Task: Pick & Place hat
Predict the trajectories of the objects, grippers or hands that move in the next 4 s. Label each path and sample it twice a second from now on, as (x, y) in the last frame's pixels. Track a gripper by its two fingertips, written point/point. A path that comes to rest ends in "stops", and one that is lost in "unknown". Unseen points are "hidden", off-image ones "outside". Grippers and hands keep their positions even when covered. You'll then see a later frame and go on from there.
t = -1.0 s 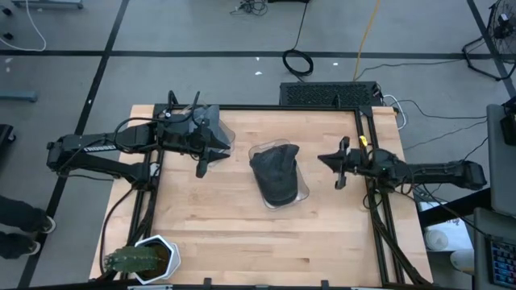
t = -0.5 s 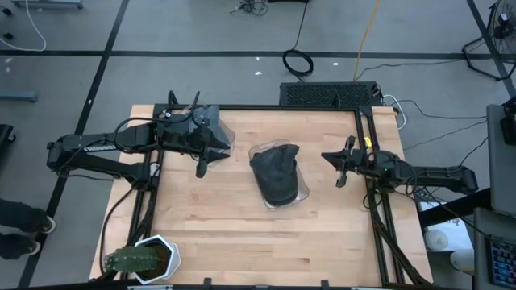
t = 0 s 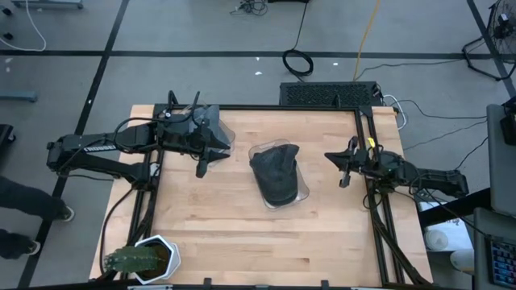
robot's left gripper: (230, 148)/(230, 156) (230, 148)/(230, 156) (230, 148)/(230, 156) (230, 148)/(230, 156) (230, 148)/(230, 156) (222, 152)/(222, 159) (202, 163)/(200, 170) stops

